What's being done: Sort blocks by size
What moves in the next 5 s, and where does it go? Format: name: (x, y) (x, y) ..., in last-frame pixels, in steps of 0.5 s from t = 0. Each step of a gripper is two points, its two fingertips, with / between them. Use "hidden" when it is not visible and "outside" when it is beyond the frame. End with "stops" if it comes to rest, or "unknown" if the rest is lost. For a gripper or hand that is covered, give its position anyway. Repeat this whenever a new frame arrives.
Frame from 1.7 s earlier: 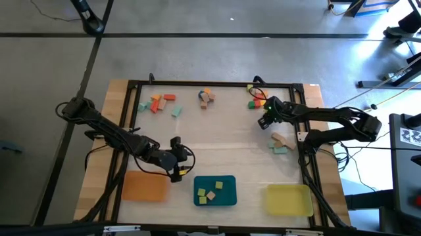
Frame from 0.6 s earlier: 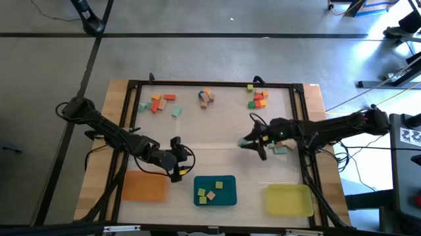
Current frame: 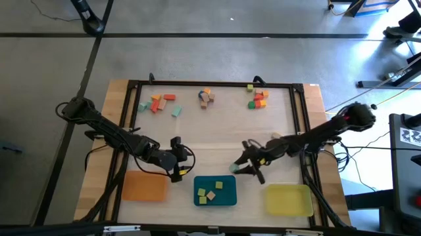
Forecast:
pale teal cube: (234, 168) (224, 183) (226, 190) stops
yellow cube: (263, 103) (263, 103) (263, 103) (263, 103) (263, 103) (263, 103) hidden hidden hidden (258, 119) (258, 119)
robot's right gripper: (234, 173)/(231, 167) (226, 188)/(222, 180) (229, 169)/(227, 158) (244, 121)/(251, 112) (260, 105)/(269, 99) (265, 101)/(275, 99) (266, 100)/(276, 98) (264, 101)/(273, 99) (264, 111)/(272, 108) (256, 120)/(264, 115) (256, 120)/(264, 115)

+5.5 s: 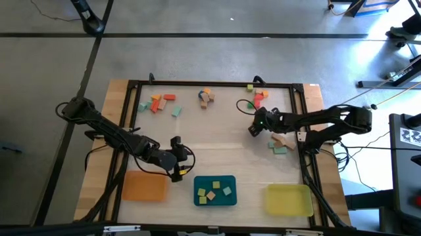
pale teal cube: (227, 191) (227, 191) (227, 191) (227, 191) (227, 191) (228, 194) (228, 197) stops
yellow cube: hidden hidden (243, 132) (236, 154) (229, 175) (226, 182) (225, 186) stops
robot's right gripper: (254, 122)/(260, 117) (250, 123)/(254, 120) (235, 138)/(237, 133) (229, 168)/(229, 162) (226, 186)/(225, 179) (227, 186)/(223, 174) (241, 132)/(247, 122) (258, 105)/(268, 100) (257, 103)/(267, 99) (258, 108)/(267, 103) (253, 118)/(263, 112)

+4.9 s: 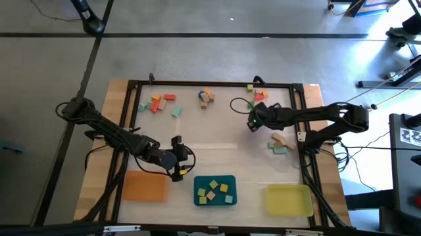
red cube: hidden hidden hidden hidden (243, 133) (239, 140) (234, 159) (230, 178) (225, 183) stops
robot's right gripper: (255, 117)/(264, 111) (250, 117)/(260, 113) (249, 120)/(258, 115) (250, 119)/(254, 117) (243, 123)/(247, 120) (233, 140)/(236, 136) (231, 162)/(232, 156) (227, 185)/(225, 178) (226, 184)/(225, 174) (228, 135)/(232, 128) (236, 114)/(242, 108)

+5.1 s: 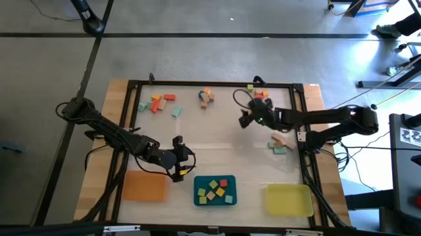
dark green cube: hidden hidden hidden hidden hidden hidden (231, 140) (230, 168) (229, 178) (228, 183) (228, 187)
robot's right gripper: (241, 110)/(249, 105) (248, 107)/(256, 105) (246, 105)/(254, 103) (246, 105)/(254, 103) (246, 107)/(253, 104) (245, 106)/(249, 104) (231, 134)/(233, 130) (231, 175)/(229, 169) (229, 182)/(229, 176) (230, 184)/(229, 176) (228, 181)/(227, 168)

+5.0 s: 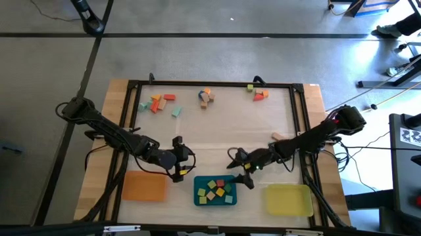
robot's right gripper: (228, 181)/(227, 168) (229, 136)/(236, 127) (245, 108)/(256, 103) (253, 98)/(265, 95) (254, 92)/(266, 91) (253, 93)/(265, 92) (259, 100)/(271, 98) (256, 113)/(268, 109) (250, 119)/(262, 113) (257, 115)/(268, 110) (260, 116)/(264, 114)

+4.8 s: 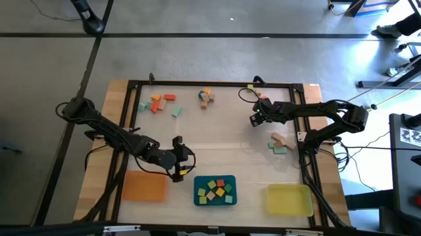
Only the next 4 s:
orange cube: hidden hidden (233, 147) (229, 167) (228, 178) (227, 182) stops
robot's right gripper: (258, 117)/(267, 113) (255, 117)/(259, 114) (232, 143)/(234, 139) (228, 174)/(227, 168) (226, 183)/(226, 176) (226, 180)/(224, 169) (229, 136)/(235, 127) (246, 107)/(256, 101) (251, 97)/(261, 93)

